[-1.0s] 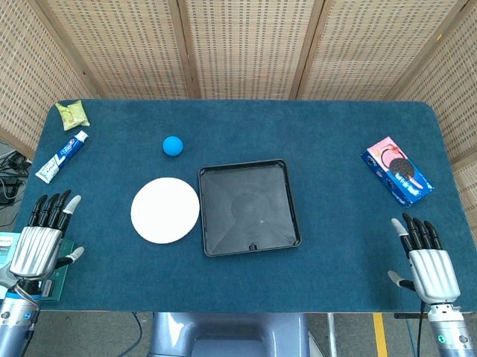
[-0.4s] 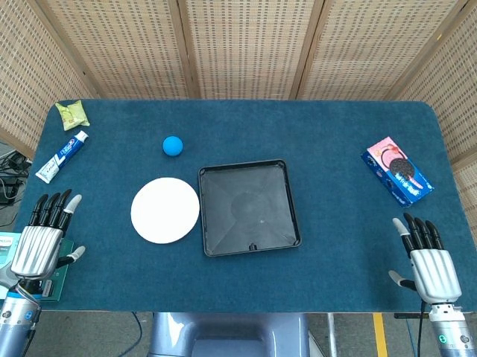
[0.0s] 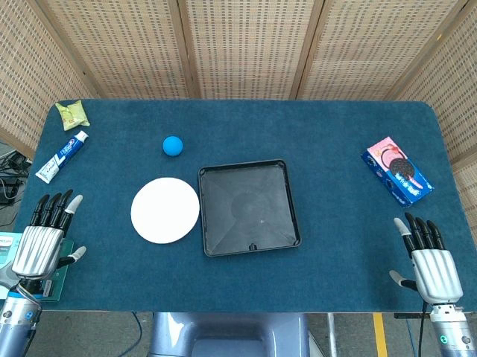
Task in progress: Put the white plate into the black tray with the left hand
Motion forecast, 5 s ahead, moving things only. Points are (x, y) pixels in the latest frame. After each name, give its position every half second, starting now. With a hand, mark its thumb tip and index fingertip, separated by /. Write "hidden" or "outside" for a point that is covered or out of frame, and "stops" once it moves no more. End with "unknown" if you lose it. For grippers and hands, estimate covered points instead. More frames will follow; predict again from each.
white round plate: (165, 210) (165, 210) (165, 210) (165, 210) (165, 210) (166, 208) (167, 206) (166, 205) (166, 205) (163, 198) (160, 198)
left robot hand: (85, 248)/(81, 196) (99, 251)/(102, 201) (121, 254)/(130, 217) (137, 249)/(147, 208) (148, 246)/(160, 207) (154, 237)/(164, 213) (156, 234)/(163, 217) (156, 230)/(160, 222) (152, 222)/(155, 218) (144, 210)/(147, 205) (143, 204)/(147, 199)
right robot hand: (391, 271)/(395, 219) (391, 271)/(397, 219) (393, 271)/(398, 219) (399, 269)/(409, 215) (403, 267)/(416, 213) (405, 265)/(419, 212) (405, 265)/(418, 212) stops

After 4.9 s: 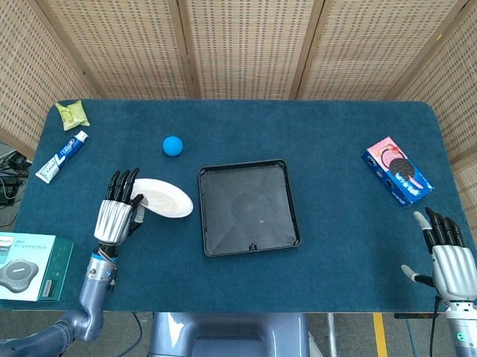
white round plate: (160, 198) (160, 197) (177, 185) (202, 176) (233, 180) (254, 188) (256, 196) (243, 207) (238, 208) (243, 208) (251, 206)
left robot hand: (142, 206)/(146, 202) (147, 196)/(151, 190) (163, 185)/(167, 179) (189, 176)/(194, 170) (225, 178)/(231, 171) (252, 186)/(260, 176) (246, 196)/(268, 171) (227, 201)/(251, 173) (220, 203)/(241, 177) (225, 202)/(245, 177) (233, 199)/(252, 174)
right robot hand: (402, 266)/(415, 213) (402, 266)/(415, 213) (405, 265)/(419, 212) (409, 263)/(425, 211) (411, 263)/(427, 210) (411, 263)/(428, 210) (411, 263)/(426, 211) (405, 266)/(417, 213) stops

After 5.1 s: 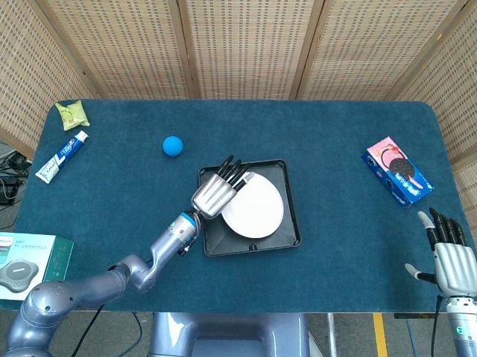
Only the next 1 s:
left robot hand: (235, 198)/(253, 173) (212, 202)/(231, 176) (154, 216)/(163, 172)

